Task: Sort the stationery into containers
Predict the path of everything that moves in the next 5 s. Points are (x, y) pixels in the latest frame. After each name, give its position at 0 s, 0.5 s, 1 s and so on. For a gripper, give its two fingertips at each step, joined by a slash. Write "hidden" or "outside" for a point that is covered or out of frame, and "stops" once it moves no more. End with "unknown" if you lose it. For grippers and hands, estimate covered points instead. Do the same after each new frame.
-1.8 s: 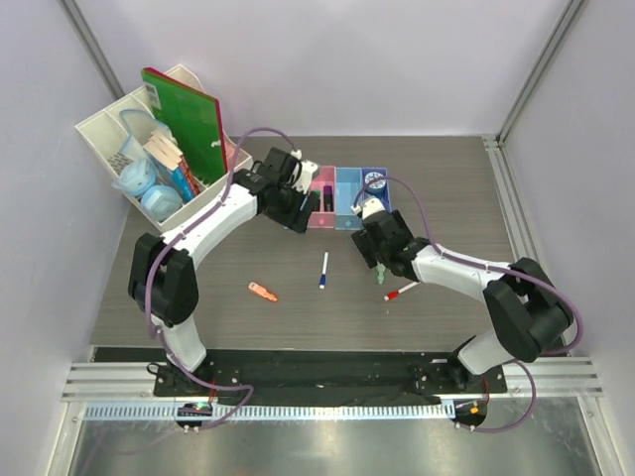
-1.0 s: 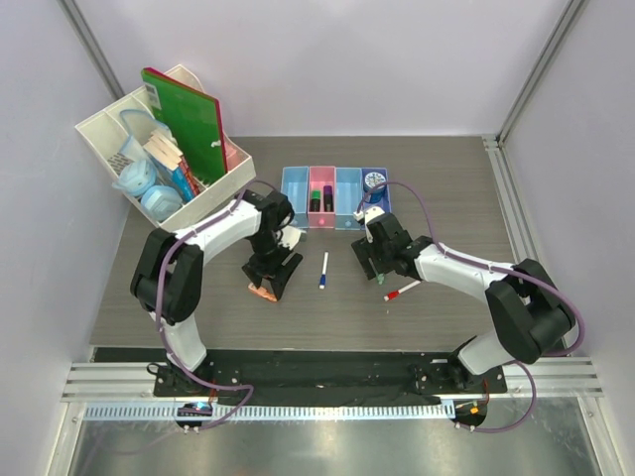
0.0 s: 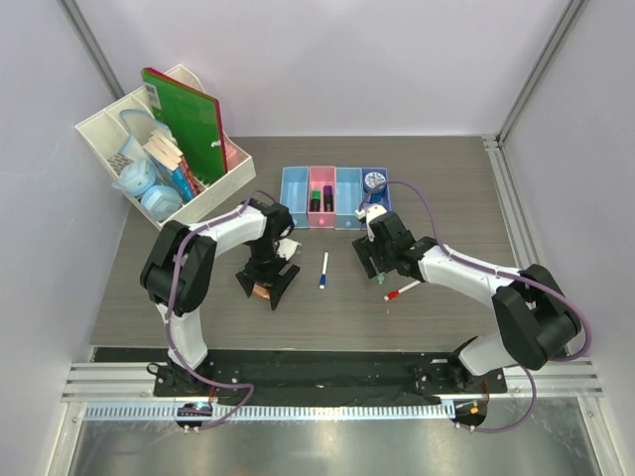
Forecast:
orange highlighter: (262, 292) (263, 291) (265, 290) (268, 290) (271, 289) (273, 288) (275, 287) (274, 284) (304, 272) (324, 274) (324, 274)
light green highlighter: (379, 272) (379, 272) (379, 272) (379, 272) (379, 271) (379, 271) (379, 271) (379, 271) (381, 269) (381, 269) (384, 259)
white marker with blue cap: (323, 270) (323, 270) (323, 270) (323, 270) (323, 270) (323, 270) (323, 270) (323, 270) (332, 273) (354, 281) (354, 281)
robot's left gripper: (251, 297)/(275, 308) (249, 292)/(276, 306) (254, 294)/(281, 308) (261, 291)/(287, 307) (263, 290)/(284, 305) (269, 294)/(279, 301) (265, 291)/(285, 304) (266, 290)/(280, 299) (270, 297)/(270, 297) (269, 287)/(288, 300) (290, 277)/(308, 290)
robot's right gripper: (368, 266)/(392, 254) (369, 264)/(393, 252) (370, 264)/(393, 252) (370, 264)/(393, 252) (372, 270)/(394, 259) (373, 265)/(384, 259) (372, 265)/(385, 258) (373, 265)/(383, 259) stops

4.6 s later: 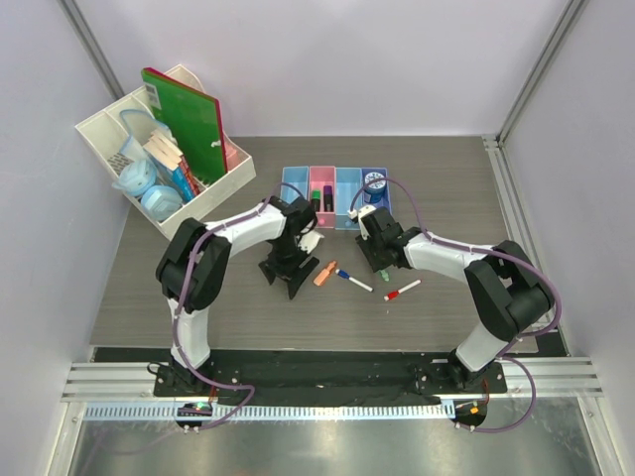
light green highlighter: (381, 269) (384, 257) (387, 245) hidden hidden hidden hidden hidden hidden hidden hidden
robot's left gripper: (274, 284)/(293, 297) (292, 276)/(310, 289) (304, 275)/(321, 288) (311, 272)/(327, 288) (320, 273)/(326, 279) (324, 277)/(329, 282) (308, 264)/(312, 270) (301, 240)/(306, 247) (300, 225)/(304, 232) stops
robot's right gripper: (374, 264)/(381, 260) (373, 267)/(380, 262) (377, 237)/(384, 231) (403, 200)/(412, 195) (404, 201)/(413, 196) (407, 197)/(417, 193) (395, 195)/(404, 191) (357, 177)/(365, 174) (344, 179)/(352, 177) stops

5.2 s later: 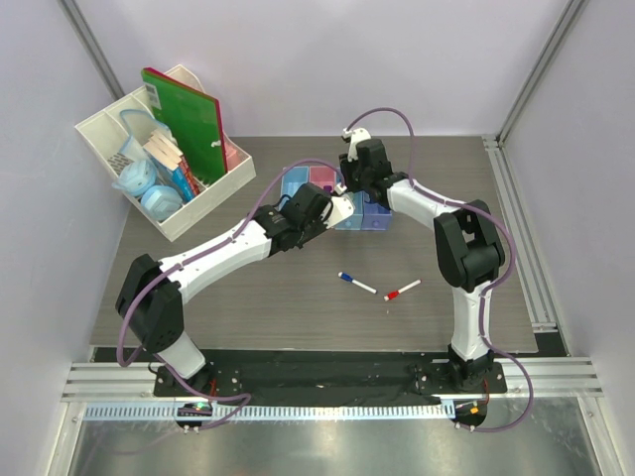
robot's left gripper: (300, 223)/(304, 230) (300, 221)/(304, 228) (300, 210)/(303, 217) (320, 194)/(319, 202) (321, 175)/(318, 181) (336, 170)/(332, 176) (344, 186)/(340, 191) (354, 168)/(340, 186) (355, 170)/(351, 201) (328, 264)/(325, 290) (336, 279)/(334, 301)
robot's right gripper: (342, 181)/(349, 179) (339, 184)/(354, 178) (367, 179)/(387, 167) (402, 224)/(422, 208) (426, 236)/(448, 222) (436, 233)/(459, 219) (439, 242)/(462, 228) (436, 246)/(459, 231) (423, 258)/(443, 241) (428, 262)/(447, 245) (430, 263)/(451, 246)

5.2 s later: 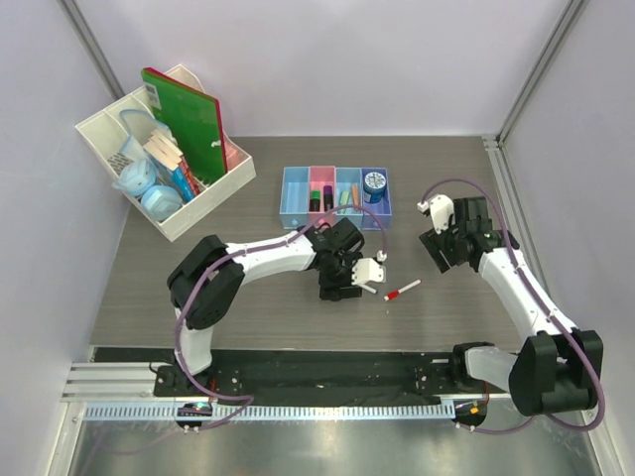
white marker with blue cap: (357, 283) (357, 283) (357, 283) (357, 283) (357, 283) (347, 290) (333, 293) stops
robot's left gripper: (339, 280)/(337, 301) (355, 286)/(357, 305) (368, 274)/(374, 292) (374, 274)/(380, 290) (376, 266)/(382, 281) (353, 279)/(358, 293) (338, 286)/(341, 299) (329, 290)/(333, 303) (336, 293)/(345, 308) (324, 277)/(343, 294) (330, 289)/(341, 298)
robot's right gripper: (440, 261)/(462, 247) (452, 252)/(476, 242) (453, 250)/(477, 240) (450, 249)/(474, 239) (449, 250)/(473, 240) (447, 252)/(470, 241) (432, 275)/(448, 259) (422, 279)/(433, 260) (422, 277)/(433, 257) (422, 272)/(434, 253) (420, 268)/(432, 249)

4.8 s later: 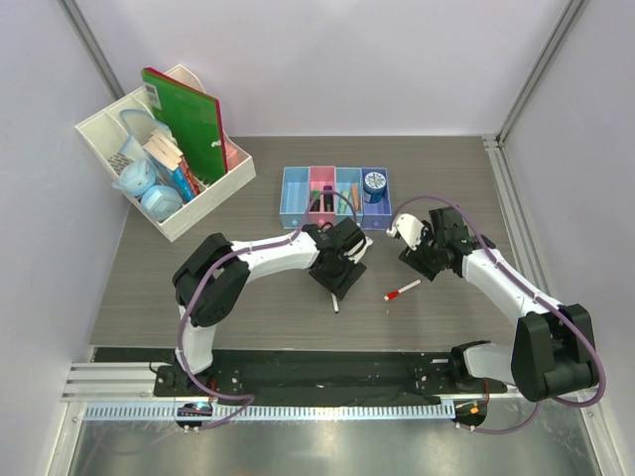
white marker with blue cap: (333, 293) (333, 290) (324, 278) (307, 253) (292, 219) (297, 200) (294, 196) (290, 200) stops
white marker with red cap: (402, 290) (402, 290) (402, 290) (402, 290) (398, 283) (399, 283) (385, 257) (372, 223) (337, 177) (303, 172) (294, 181)
robot's left gripper: (327, 285)/(342, 298) (335, 292)/(337, 294) (320, 278)/(320, 278) (303, 250)/(304, 251) (292, 223)/(293, 223) (299, 198)/(300, 198) (297, 191)/(298, 191) (286, 191)/(300, 196) (256, 175)/(276, 183) (204, 224)/(238, 243) (198, 239)/(232, 256)
robot's right gripper: (421, 269)/(433, 250) (420, 266)/(432, 247) (414, 282)/(425, 263) (406, 301)/(412, 279) (394, 281)/(395, 280) (397, 283)/(397, 283) (381, 247)/(381, 247) (372, 223)/(372, 223) (341, 172)/(341, 172) (303, 171)/(303, 171) (293, 181)/(293, 181)

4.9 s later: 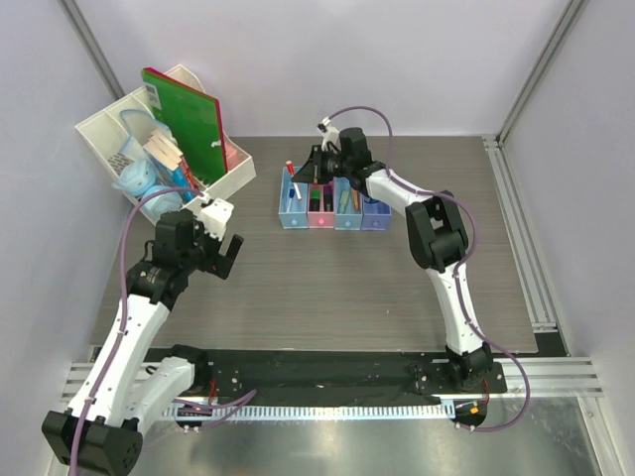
orange highlighter: (355, 196) (355, 196) (355, 196) (355, 196) (355, 196) hidden hidden (365, 225) (362, 232) (359, 236) (356, 240)
light green highlighter: (343, 202) (343, 202) (343, 202) (343, 202) (343, 202) (343, 202) (346, 212) (346, 225) (347, 236) (347, 241) (345, 244)
white marker with blue cap: (290, 200) (290, 200) (290, 200) (290, 200) (290, 200) (290, 200) (292, 212) (291, 234) (289, 242) stops
white marker with red cap: (294, 180) (293, 182) (300, 199) (300, 199) (300, 199) (300, 199) (301, 211) (300, 231) (300, 241) stops
four-compartment pastel organizer: (335, 197) (335, 197) (335, 197) (335, 197) (335, 197) (335, 197) (339, 208) (341, 223) (341, 233) (340, 237) (337, 239)
black highlighter with green cap: (315, 200) (315, 200) (315, 200) (315, 200) (315, 200) hidden hidden (319, 237) (318, 241) stops
black highlighter with purple cap: (328, 198) (328, 198) (328, 198) (328, 198) (328, 198) (328, 198) (330, 209) (331, 226) (331, 237) (330, 241) (329, 242)
robot's left gripper: (198, 238)/(232, 256) (199, 239)/(233, 255) (199, 239)/(234, 254) (211, 221)/(245, 233) (257, 185)/(287, 196) (290, 188)/(317, 202) (298, 201)/(325, 216) (297, 219)/(323, 236) (295, 216)/(319, 235) stops
robot's right gripper: (293, 181)/(293, 181) (291, 182)/(293, 182) (296, 186)/(302, 185) (354, 180)/(379, 166) (354, 204)/(375, 195) (352, 197)/(372, 190) (356, 220)/(376, 213) (359, 237)/(377, 229) (355, 246)/(373, 238) (352, 252)/(370, 243) (349, 257)/(367, 247)

